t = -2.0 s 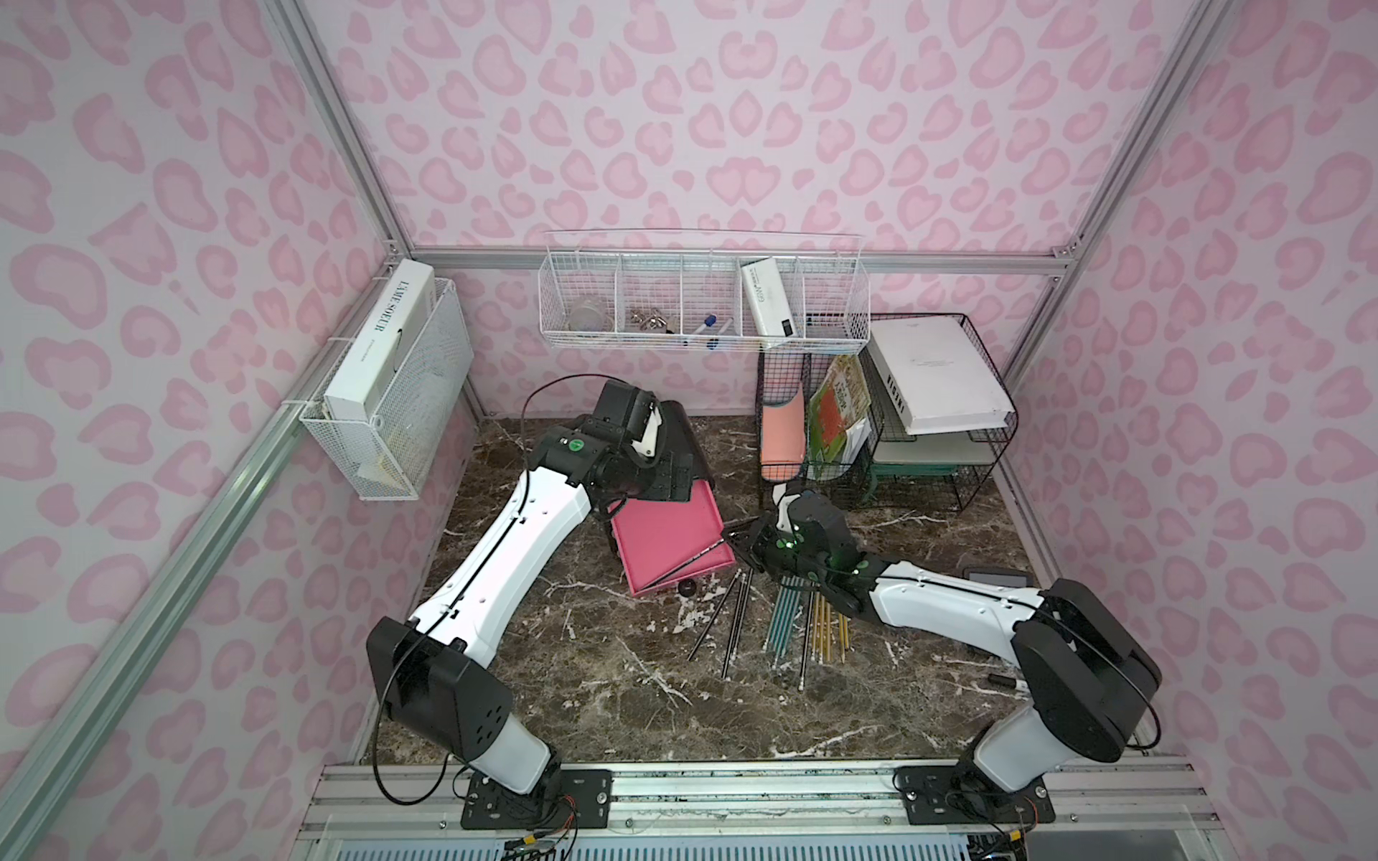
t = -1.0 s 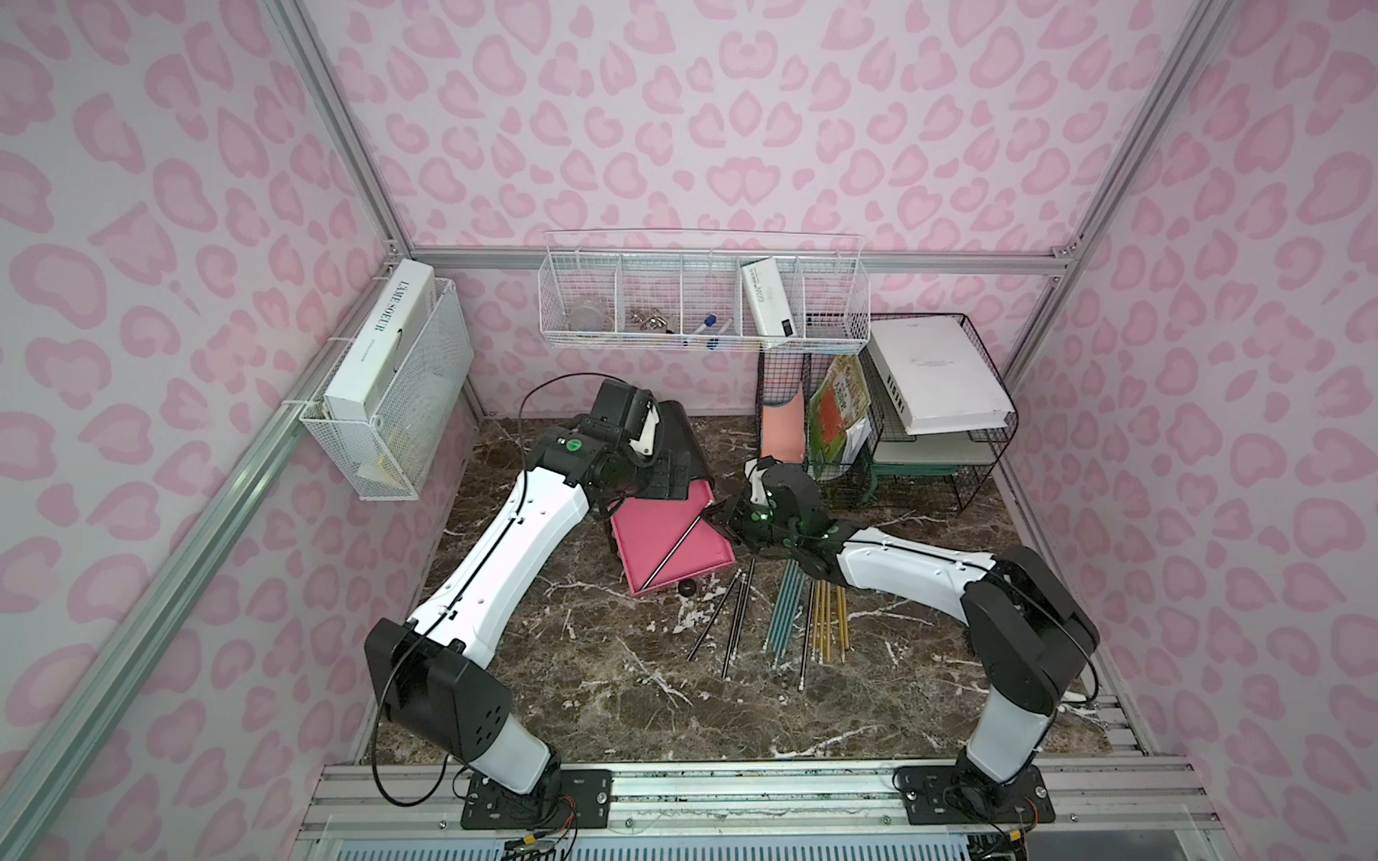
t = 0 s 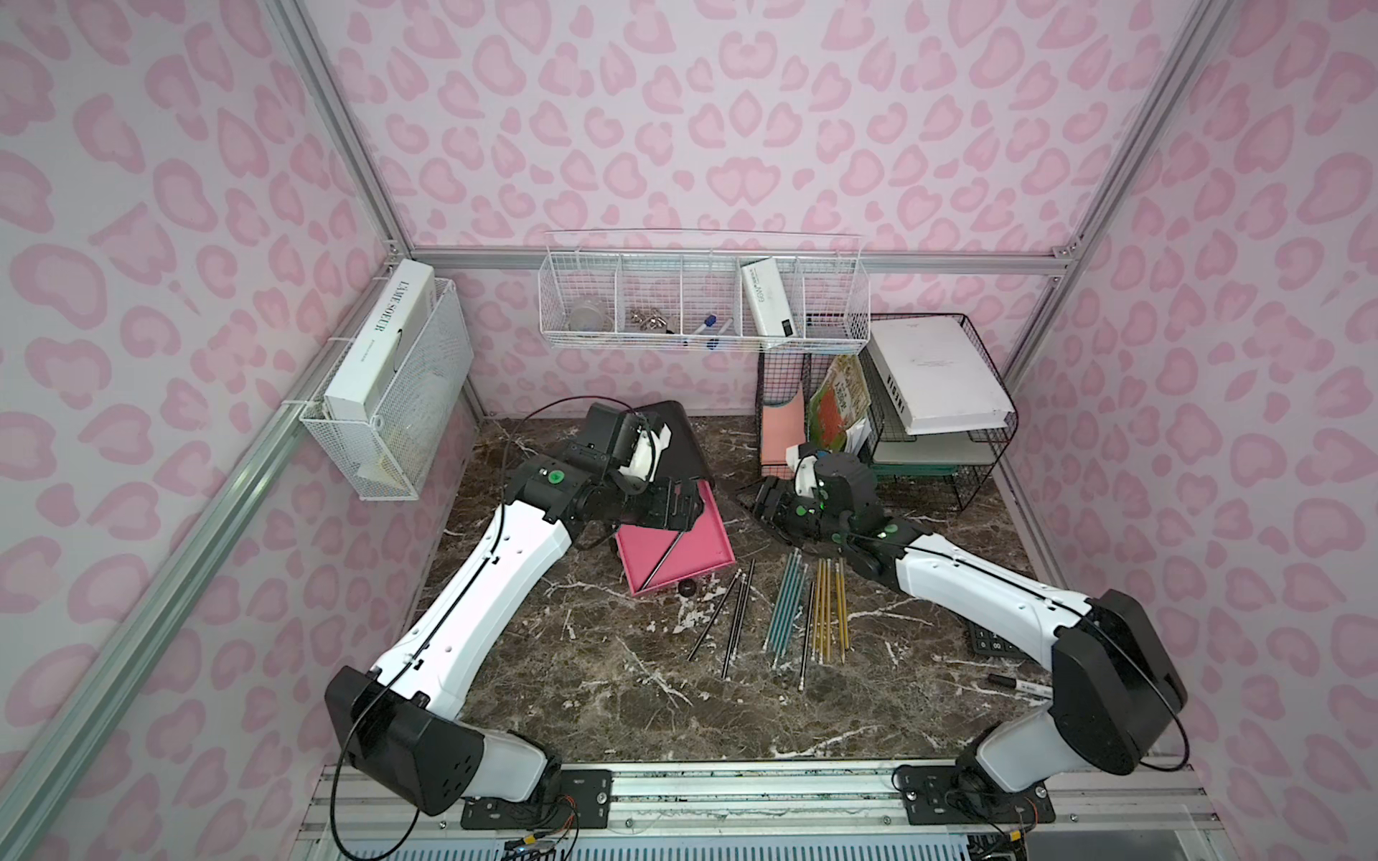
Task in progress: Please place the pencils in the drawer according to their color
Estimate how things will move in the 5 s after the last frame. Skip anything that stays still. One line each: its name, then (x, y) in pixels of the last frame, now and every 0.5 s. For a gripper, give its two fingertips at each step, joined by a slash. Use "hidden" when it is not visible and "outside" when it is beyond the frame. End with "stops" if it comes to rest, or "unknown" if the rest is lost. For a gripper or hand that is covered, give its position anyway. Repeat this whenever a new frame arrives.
left gripper: (670, 525)/(693, 525) (717, 614)/(742, 621) (756, 678)/(782, 689) (762, 695)/(788, 708) (758, 691)/(782, 702) (745, 673)/(768, 683) (734, 659)/(754, 670) (732, 657)/(750, 666) (734, 657)/(749, 663) (736, 657)/(749, 661) (741, 644)/(756, 650)
right gripper: (741, 497)/(749, 512) (785, 528)/(794, 543) (818, 551)/(827, 566) (831, 551)/(840, 566) stops

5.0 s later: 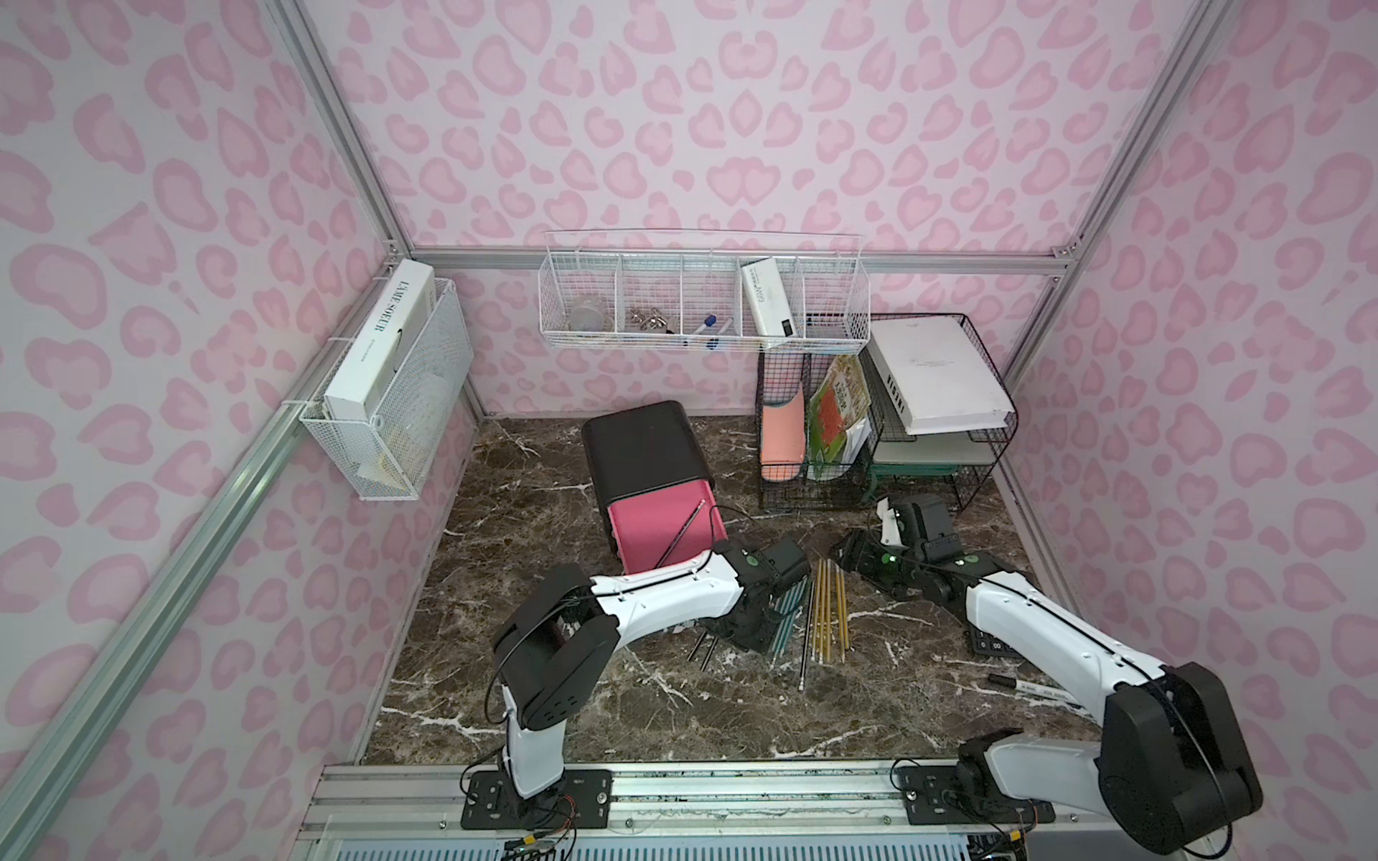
left gripper: (741, 644)/(756, 650) (741, 626)/(760, 635) (681, 621)/(701, 628) (650, 608)/(669, 615) (645, 589)/(664, 593) (644, 571)/(663, 576) (647, 582)/(668, 590) (664, 621)/(685, 631) (714, 649)/(735, 660) (743, 643)/(764, 654) (747, 627)/(767, 638)

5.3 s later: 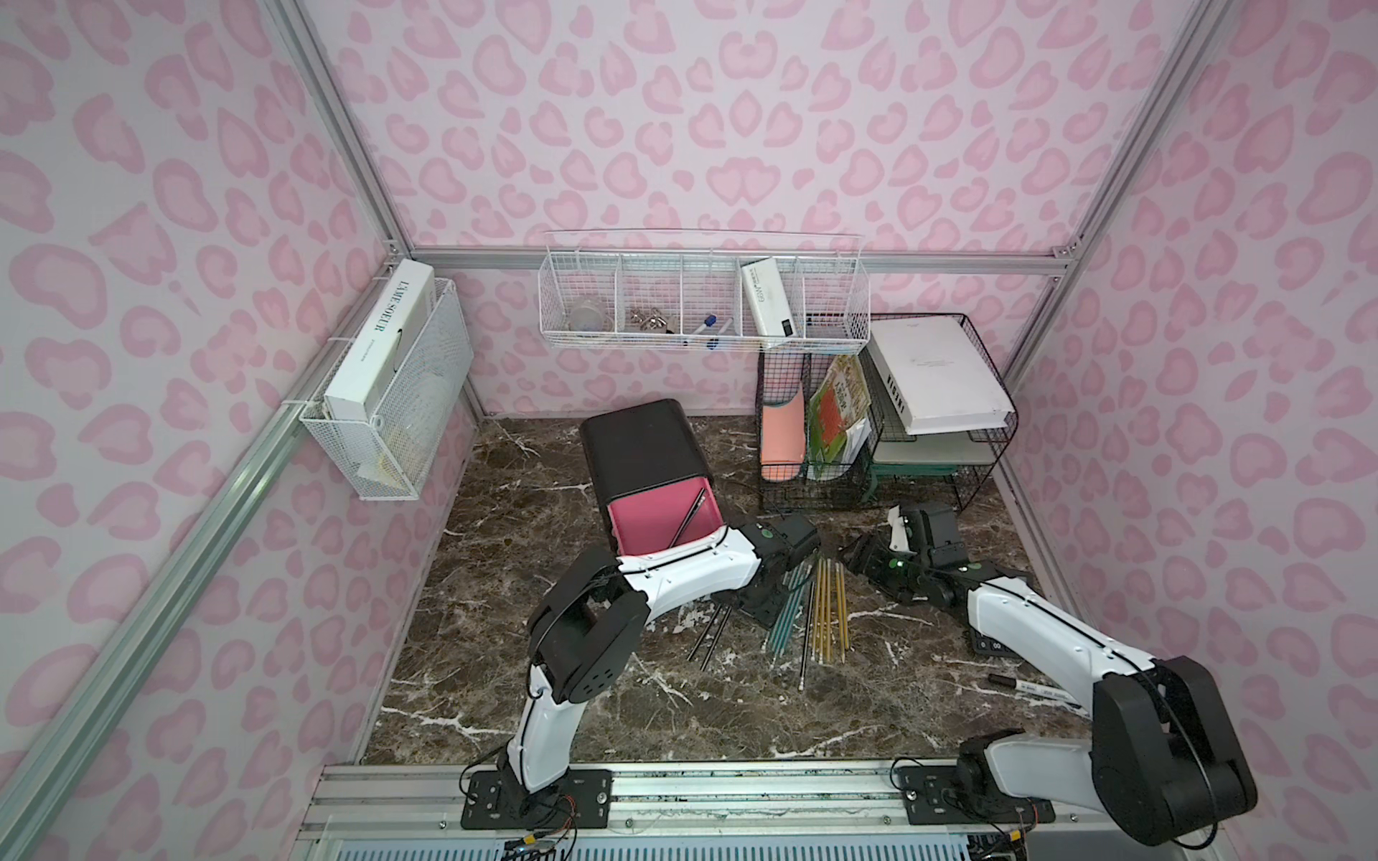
black pencil: (726, 622) (726, 622) (726, 622) (726, 622) (726, 622) (729, 622) (731, 622) (729, 622) (730, 615) (741, 597) (739, 571)
left gripper: (749, 618)/(769, 629) (747, 617)/(765, 627) (744, 616)/(762, 625) (743, 613)/(760, 622) (747, 605)/(767, 613) (751, 595)/(770, 603) (754, 591)/(768, 597) (755, 589)/(765, 593) (757, 579)/(766, 583) (766, 556)/(775, 560) (762, 526)/(770, 530)

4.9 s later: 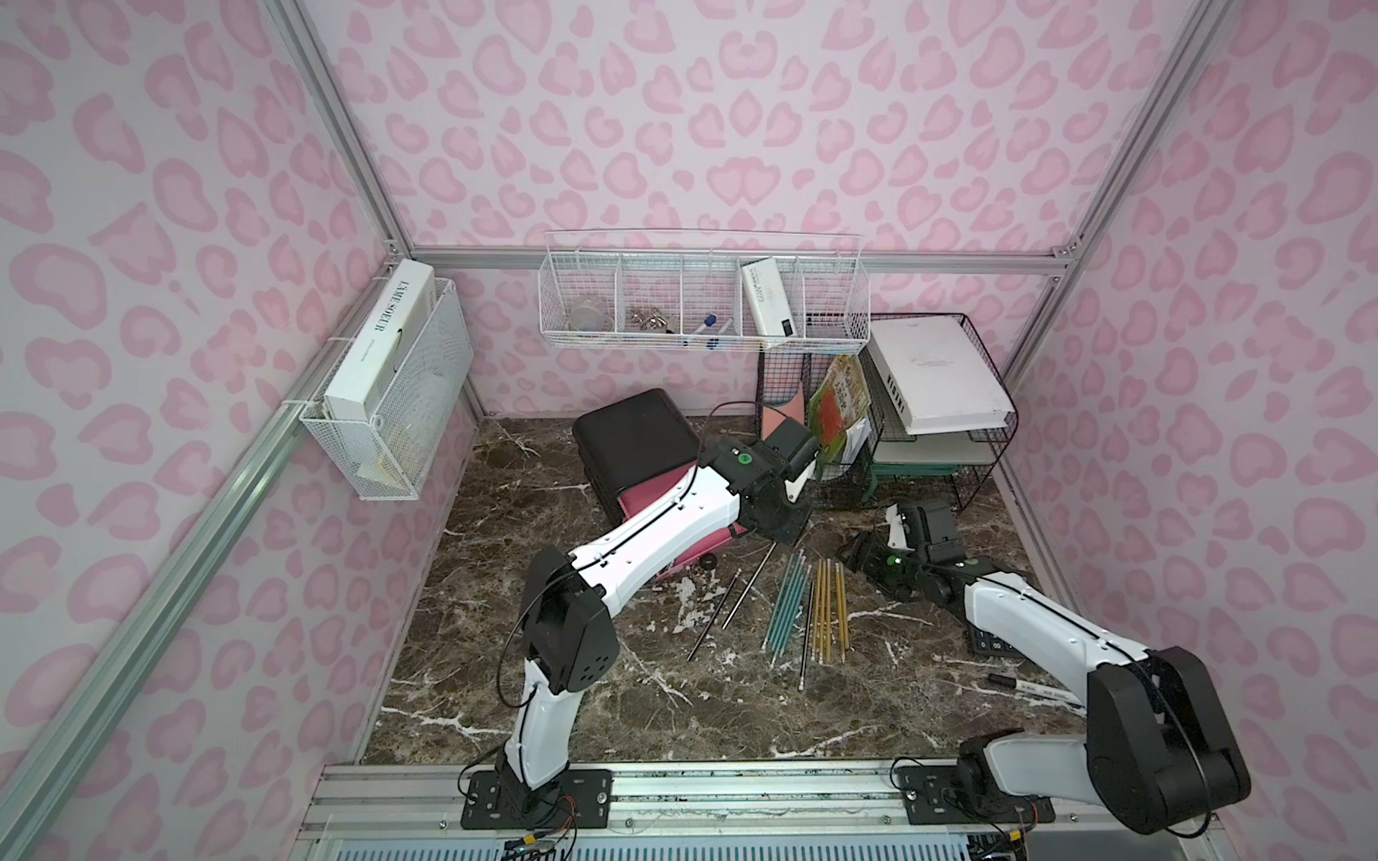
black pencil: (749, 583) (698, 523) (678, 512) stops
left gripper: (773, 538)/(782, 542) (717, 480)/(726, 482) (695, 474)/(704, 476) (690, 477)/(706, 481) (692, 483)/(716, 491) (712, 544)/(736, 554) (739, 603)/(763, 612) (746, 604)/(769, 613) (745, 599)/(767, 607) stops

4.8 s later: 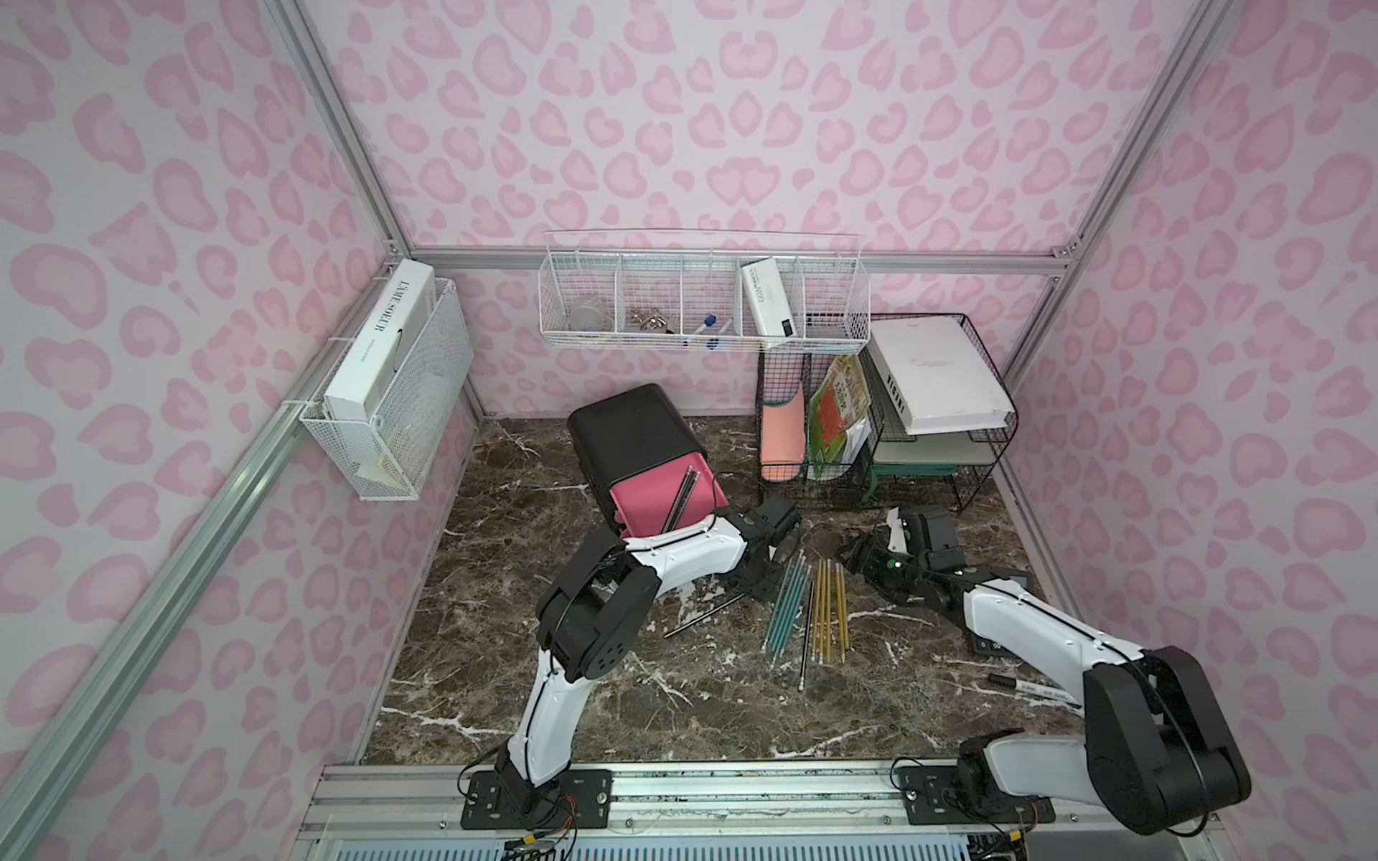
black pencil: (713, 609) (713, 610) (715, 613) (720, 619) (717, 603) (700, 556) (683, 508) (676, 515) stops
left gripper: (749, 594)/(762, 601) (748, 591)/(758, 595) (747, 590)/(755, 594) (746, 590)/(754, 594) (738, 570)/(746, 574) (720, 521)/(728, 524) (702, 471)/(710, 474) (692, 478)/(700, 480) (685, 482)/(700, 486) (683, 456)/(712, 460) (724, 536)/(752, 544)
right gripper: (838, 553)/(846, 568) (838, 553)/(846, 568) (838, 553)/(846, 568) (838, 552)/(846, 567) (838, 550)/(846, 565) (838, 546)/(846, 561) (838, 542)/(846, 557) (839, 542)/(848, 557) (840, 542)/(848, 557) (846, 524)/(854, 539) (871, 524)/(879, 539)

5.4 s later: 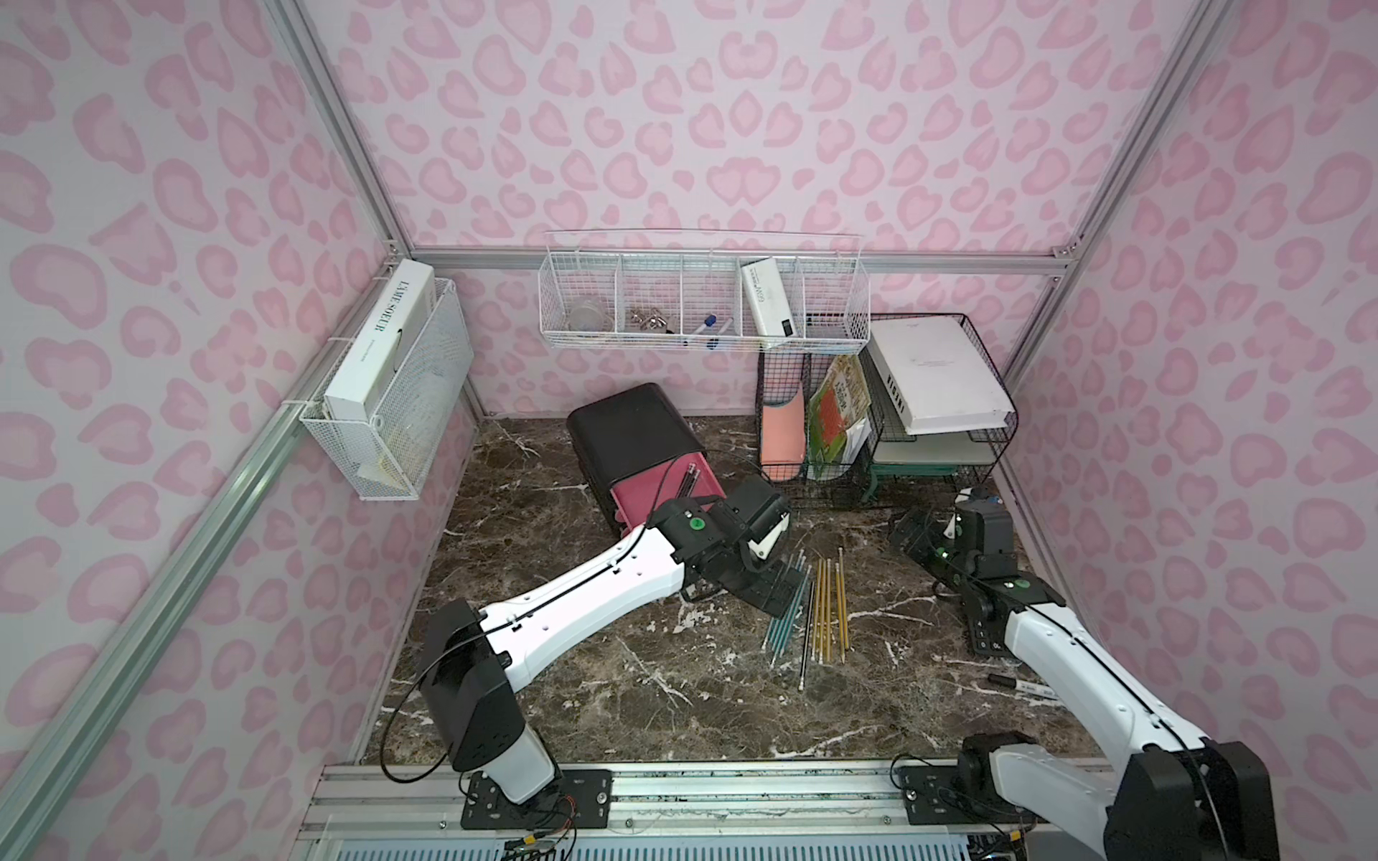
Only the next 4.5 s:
yellow pencil: (844, 607) (845, 607) (849, 607) (851, 607) (851, 607) (851, 607) (854, 608) (857, 609) (929, 639) (941, 646)
yellow pencil: (838, 613) (838, 613) (842, 613) (844, 613) (844, 613) (844, 613) (846, 613) (848, 613) (904, 650) (913, 657)
yellow pencil: (827, 611) (828, 611) (836, 613) (840, 613) (840, 613) (840, 614) (842, 615) (844, 616) (875, 630) (878, 633)
yellow pencil: (818, 611) (820, 611) (829, 613) (833, 613) (833, 613) (834, 614) (836, 615) (838, 616) (863, 625) (866, 626)
left gripper: (760, 607)/(786, 618) (779, 672)/(807, 685) (795, 678)/(821, 691) (799, 679)/(825, 691) (797, 677)/(821, 689) (794, 675)/(818, 686) (793, 671)/(817, 681) (792, 667)/(816, 676) (792, 666)/(816, 674) (798, 648)/(821, 655)

